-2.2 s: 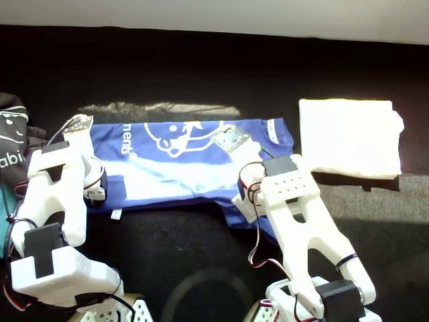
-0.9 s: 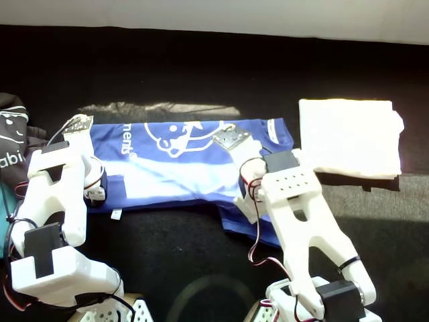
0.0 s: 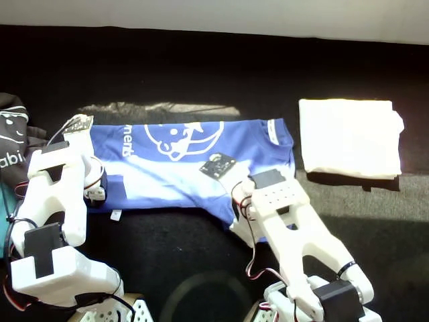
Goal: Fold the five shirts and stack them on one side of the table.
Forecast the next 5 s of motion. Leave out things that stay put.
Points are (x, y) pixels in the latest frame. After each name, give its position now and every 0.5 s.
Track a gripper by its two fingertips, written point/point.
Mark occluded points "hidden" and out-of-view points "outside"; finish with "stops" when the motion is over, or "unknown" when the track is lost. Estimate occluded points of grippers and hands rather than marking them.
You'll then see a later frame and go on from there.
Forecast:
blue printed shirt: (187, 172) (187, 172) (187, 172) (186, 171) (183, 165) (181, 161) stops
right gripper: (252, 245)/(262, 235) (253, 245)/(262, 237) (255, 244)/(261, 239) (255, 235)/(260, 231) (252, 186)/(257, 183) (249, 152)/(254, 148) (248, 137)/(254, 134) (247, 121)/(253, 119) (210, 144)/(216, 141) (204, 156)/(210, 153) (203, 152)/(219, 144)

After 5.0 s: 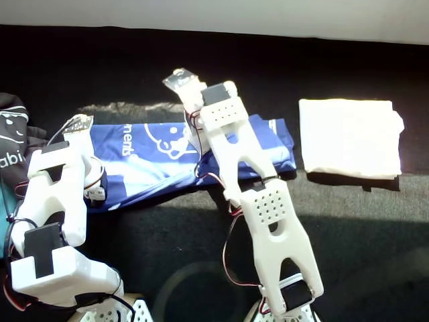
blue printed shirt: (180, 159) (180, 159) (179, 159) (178, 159) (178, 159) (173, 160) (160, 161) (164, 160) (201, 155) (216, 153) (225, 150)
left gripper: (96, 199)/(89, 199) (96, 199)/(89, 199) (80, 188)/(72, 189) (78, 175)/(62, 178) (98, 167)/(71, 173) (91, 168)/(70, 171) (72, 167)/(66, 168) (96, 152)/(90, 153) (184, 145)/(179, 143) (233, 138)/(228, 136) (257, 141)/(249, 138)
right gripper: (203, 152)/(219, 144) (206, 125)/(223, 116) (227, 122)/(243, 114) (250, 165)/(265, 155) (272, 211)/(286, 199) (281, 215)/(296, 205) (282, 219)/(297, 211) (297, 245)/(310, 240) (299, 260)/(310, 259) (306, 258)/(316, 258) (306, 258)/(316, 258)

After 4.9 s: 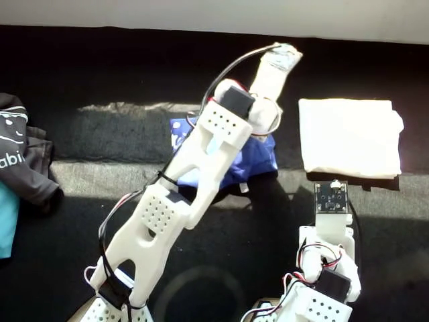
left gripper: (255, 141)/(249, 138) (268, 141)/(250, 139) (222, 145)/(214, 143) (194, 162)/(188, 160) (186, 155)/(180, 153) (159, 148)/(153, 147) (132, 154)/(125, 153) (116, 167)/(109, 166) (105, 177)/(98, 177) stops
right gripper: (306, 258)/(316, 258) (306, 258)/(316, 258) (306, 258)/(316, 258) (306, 258)/(316, 258) (307, 258)/(317, 258) (306, 230)/(320, 230) (293, 190)/(313, 188) (273, 153)/(298, 151) (255, 130)/(283, 128) (251, 140)/(278, 138) (250, 142)/(257, 142)

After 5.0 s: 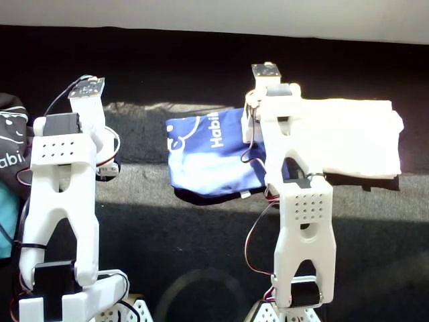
blue printed shirt: (227, 153) (226, 152) (293, 131) (350, 124) (358, 130) (353, 139) stops
dark gray printed shirt: (20, 152) (20, 152) (20, 152) (20, 152) (20, 152) (20, 152) (20, 152) (20, 152) (20, 152) (19, 152) (58, 146)
left gripper: (105, 178)/(98, 178) (105, 178)/(98, 178) (105, 177)/(98, 177) (105, 175)/(98, 175) (105, 174)/(98, 174) (105, 174)/(98, 174) (98, 175)/(90, 176) (20, 178)/(12, 182) (32, 163)/(11, 174) (16, 168)/(10, 171) (70, 132)/(63, 134)
right gripper: (250, 142)/(257, 142) (253, 135)/(259, 134) (314, 115)/(320, 115) (376, 116)/(381, 117) (386, 124)/(393, 126) (383, 134)/(393, 135) (387, 109)/(404, 113) (374, 109)/(391, 113) (390, 105)/(406, 110) (343, 226)/(359, 231) (320, 240)/(334, 242)

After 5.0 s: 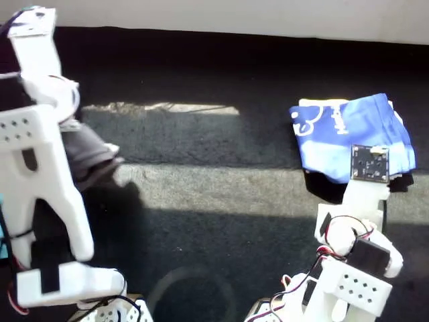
dark gray printed shirt: (58, 146) (130, 167) (150, 178) (153, 181) (153, 181) (153, 181) (151, 176) (134, 182) (141, 186) stops
left gripper: (70, 132)/(63, 134) (139, 176)/(132, 174) (168, 173)/(145, 173) (171, 184)/(142, 184) (162, 211)/(137, 209) (153, 237)/(132, 233) (135, 195)/(129, 192) (103, 159)/(95, 155) (141, 210)/(133, 205) (119, 221)/(105, 215) (59, 230)/(32, 235)
right gripper: (320, 240)/(334, 242) (314, 241)/(328, 243) (304, 243)/(318, 243) (298, 236)/(312, 235) (293, 224)/(307, 222) (288, 212)/(303, 209) (288, 212)/(303, 209) (288, 212)/(303, 209) (288, 211)/(303, 207) (273, 163)/(291, 160) (189, 132)/(208, 125)

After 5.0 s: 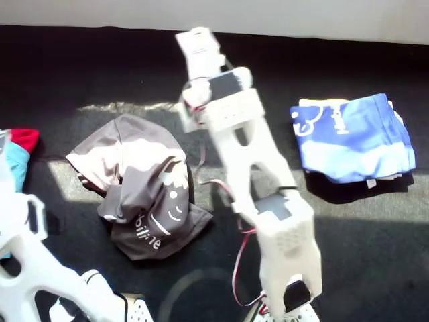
dark gray printed shirt: (141, 186) (141, 186) (151, 182) (186, 166) (201, 160) (202, 160) (202, 160) (203, 160) (204, 160) (196, 164) (176, 178)
left gripper: (59, 230)/(32, 235) (44, 242)/(20, 247) (49, 238)/(24, 243) (78, 213)/(51, 216) (121, 177)/(94, 174) (130, 173)/(106, 169) (139, 169)/(118, 165) (147, 166)/(130, 161) (147, 166)/(141, 163) (113, 159)/(107, 156) (92, 197)/(86, 193)
right gripper: (189, 132)/(208, 125) (122, 162)/(139, 149) (152, 150)/(158, 146) (220, 116)/(226, 115) (245, 112)/(251, 111) (245, 112)/(251, 111) (245, 112)/(251, 111) (245, 112)/(251, 111) (245, 112)/(251, 111) (253, 111)/(259, 111) (207, 107)/(213, 106)

